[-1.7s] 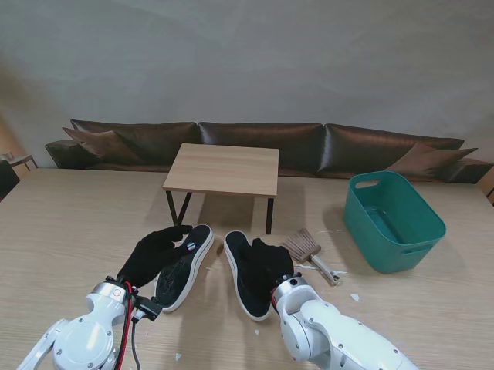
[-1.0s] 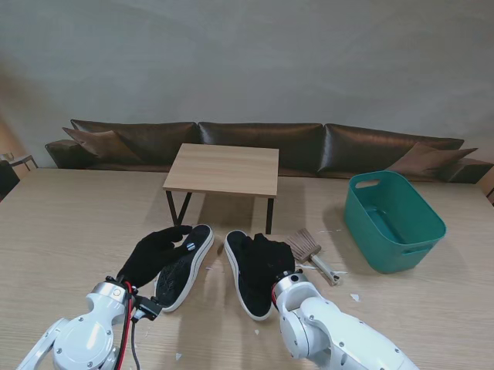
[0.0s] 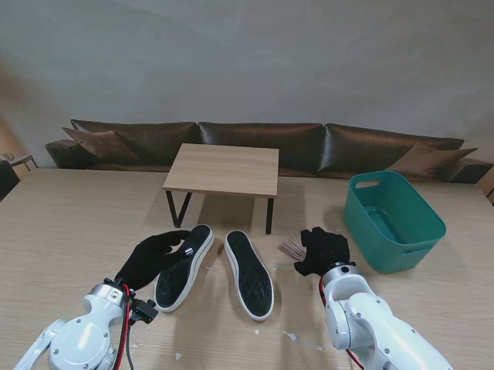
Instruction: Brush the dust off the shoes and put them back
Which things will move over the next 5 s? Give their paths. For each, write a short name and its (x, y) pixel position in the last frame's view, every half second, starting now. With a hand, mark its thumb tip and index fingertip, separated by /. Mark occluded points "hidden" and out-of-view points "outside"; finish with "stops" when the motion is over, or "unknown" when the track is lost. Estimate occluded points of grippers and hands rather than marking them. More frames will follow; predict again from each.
wooden dust brush: (310, 254) (310, 254) (310, 254) (309, 255) (309, 255) (309, 254) (308, 256) (308, 256) (308, 256) (300, 250) (269, 243)
right hand: (296, 265)/(304, 242) (307, 273)/(312, 248) (313, 275)/(316, 252) (313, 273)/(316, 251) (313, 273)/(317, 252) (312, 272)/(315, 251) (309, 270)/(313, 252) (308, 266)/(315, 252) (307, 263)/(318, 251) (300, 258)/(311, 246) (270, 251)/(282, 240)

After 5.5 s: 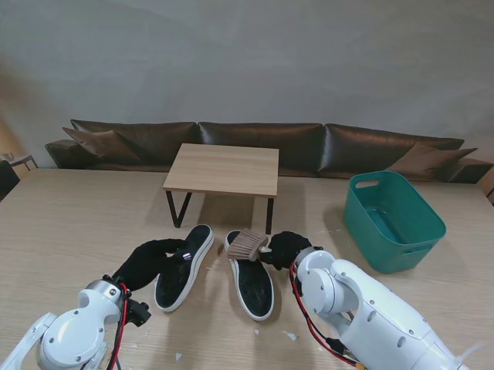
wooden dust brush: (260, 248) (265, 264) (271, 281) (282, 296) (273, 269) (258, 251) (262, 256) (272, 277) (272, 281) (262, 274) (233, 252)
right hand: (261, 256)/(272, 244) (267, 273)/(277, 259) (275, 290)/(285, 274) (288, 305)/(296, 289) (278, 279)/(287, 264) (262, 260)/(271, 245) (264, 264)/(273, 250) (275, 286)/(285, 270) (276, 291)/(285, 274) (266, 284)/(275, 269) (238, 262)/(247, 246)

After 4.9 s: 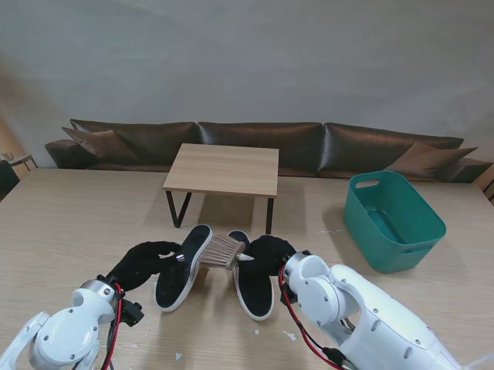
wooden dust brush: (235, 255) (227, 239) (223, 238) (212, 259) (207, 272) (209, 272) (220, 242) (215, 256) (208, 280) (213, 289) (245, 259)
right hand: (240, 265)/(249, 250) (229, 249)/(238, 234) (224, 247)/(234, 233) (214, 269)/(224, 253) (210, 282)/(220, 267) (212, 282)/(221, 266) (221, 251)/(231, 237) (216, 265)/(226, 250) (211, 288)/(221, 273) (217, 299)/(226, 283) (250, 270)/(258, 255)

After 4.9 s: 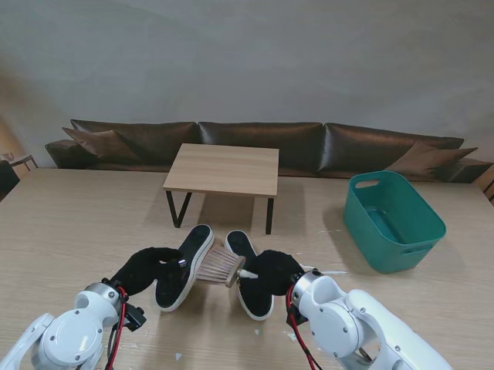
wooden dust brush: (235, 271) (282, 215) (341, 186) (381, 182) (391, 190) (388, 204) (387, 218) (386, 229) hidden hidden (386, 229)
right hand: (241, 281)/(249, 266) (285, 227)/(296, 212) (340, 196)/(352, 183) (378, 191)/(390, 177) (387, 198)/(399, 183) (385, 204)/(397, 189) (385, 205)/(396, 189) (380, 205)/(392, 188) (356, 194)/(369, 183) (332, 183)/(345, 178) (285, 217)/(295, 211)

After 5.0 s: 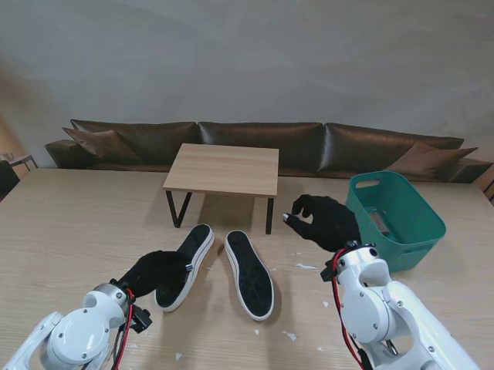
yellow canvas sneaker with black sole: (184, 268) (184, 268) (184, 268) (184, 268) (184, 268) (187, 269) (190, 269) (187, 273) (183, 275) (186, 264) (198, 258)
left hand: (191, 267)/(189, 258) (191, 262)/(188, 253) (184, 255)/(181, 246) (184, 253)/(173, 244) (188, 256)/(171, 247) (195, 258)/(176, 250) (200, 260)/(180, 251) (199, 265)/(178, 252) (193, 270)/(175, 253) (194, 264)/(178, 243) (204, 262)/(190, 236)
right hand: (285, 217)/(295, 211) (273, 233)/(282, 229) (269, 237)/(276, 234) (266, 241)/(274, 237) (265, 243)/(272, 239) (265, 243)/(272, 240) (266, 243)/(272, 240) (265, 244)/(272, 241) (260, 241)/(266, 234) (248, 233)/(254, 215) (230, 240)/(233, 205)

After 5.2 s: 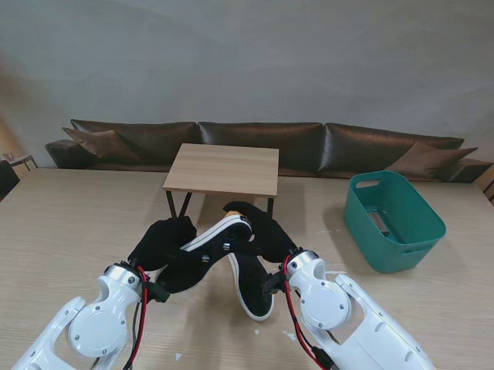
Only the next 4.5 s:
yellow canvas sneaker with black sole: (202, 254) (198, 250) (194, 245) (201, 237) (201, 241) (191, 269) (187, 280) (184, 286) (185, 279) (186, 273)
left hand: (208, 259)/(194, 231) (202, 257)/(190, 230) (188, 251)/(185, 225) (171, 241)/(169, 220) (165, 238)/(163, 221) (164, 238)/(161, 225) (167, 243)/(164, 231) (169, 247)/(166, 236) stops
right hand: (225, 247)/(225, 208) (216, 249)/(228, 214) (203, 250)/(216, 215) (197, 246)/(206, 213) (192, 256)/(191, 222) (185, 297)/(178, 261) (182, 320)/(171, 281) (180, 335)/(167, 294) (183, 323)/(170, 290) (187, 311)/(174, 285)

